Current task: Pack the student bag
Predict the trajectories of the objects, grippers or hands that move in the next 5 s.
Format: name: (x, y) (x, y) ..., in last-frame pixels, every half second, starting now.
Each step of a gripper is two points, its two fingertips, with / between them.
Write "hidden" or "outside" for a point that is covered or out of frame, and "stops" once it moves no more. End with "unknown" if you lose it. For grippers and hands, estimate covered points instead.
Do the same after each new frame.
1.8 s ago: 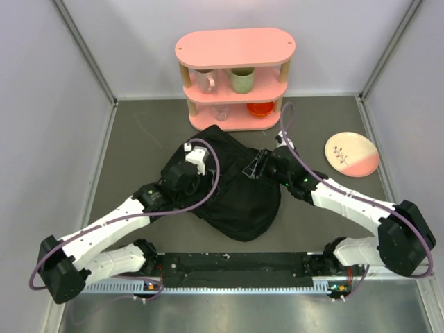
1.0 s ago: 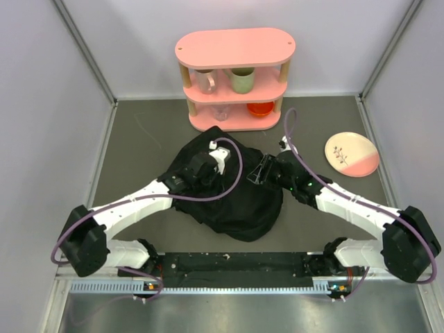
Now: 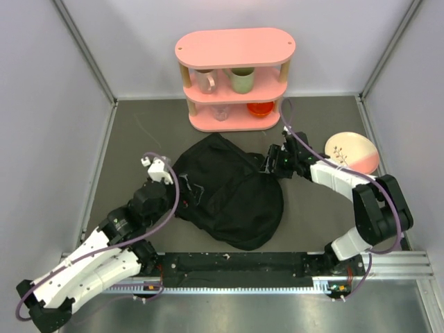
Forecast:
black backpack: (230, 191) (230, 195) (230, 198) (230, 200) (231, 200) (234, 205) stops
robot's left gripper: (181, 189)/(202, 189) (181, 208)/(200, 201) (184, 201)/(198, 196) (189, 196)/(197, 194) (193, 196)/(199, 194) (196, 199)/(201, 198) (199, 200)/(201, 199) stops
robot's right gripper: (261, 170)/(273, 173) (273, 195)/(275, 196) (255, 163)/(267, 165) (218, 180)/(227, 178) (221, 207)/(228, 204) (223, 217)/(229, 214) (220, 214)/(231, 213) (216, 211)/(227, 212) (214, 213)/(223, 214) (217, 207)/(230, 207) (213, 204)/(223, 204)

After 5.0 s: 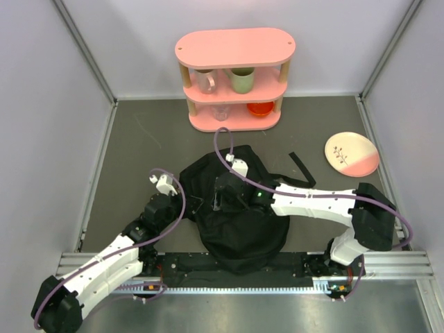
robot's left gripper: (201, 201)/(203, 200) (201, 201)/(202, 200) (201, 201)/(202, 200) (202, 202)/(203, 201) (203, 201)/(204, 200) (192, 191)/(192, 190) (190, 190)/(201, 186) (194, 208)/(203, 202) (198, 205)/(205, 198) (205, 204)/(207, 202) (209, 203)/(209, 203)
robot's right gripper: (213, 204)/(223, 204) (213, 210)/(223, 211) (214, 209)/(214, 209) (222, 211)/(222, 211) (227, 202)/(227, 202) (246, 188)/(246, 188) (226, 181)/(234, 180) (223, 200)/(227, 200) (226, 210)/(230, 210) (225, 213)/(228, 212) (225, 211)/(232, 211)

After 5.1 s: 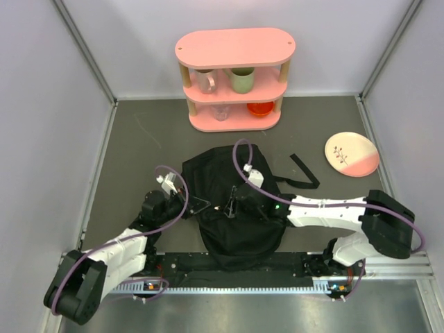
robot's right gripper: (225, 211)/(233, 211) (220, 206)/(229, 211) (220, 209)/(221, 210) (222, 206)/(222, 206) (232, 198)/(232, 198) (245, 192)/(245, 192) (268, 184)/(268, 184) (256, 181)/(265, 183) (241, 184)/(249, 186) (238, 186)/(245, 188) (240, 188)/(243, 189)

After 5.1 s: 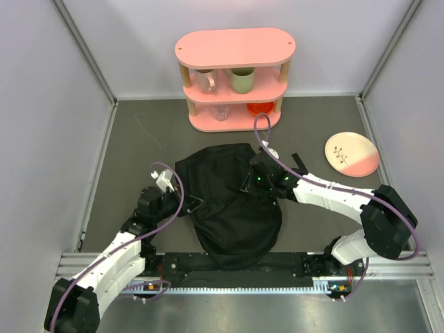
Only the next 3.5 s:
robot's right gripper: (242, 189)/(243, 189) (245, 185)/(245, 185) (253, 183)/(253, 183) (264, 181)/(264, 181) (261, 177)/(270, 180) (246, 183)/(253, 184) (245, 184)/(252, 185) (251, 184)/(252, 184)

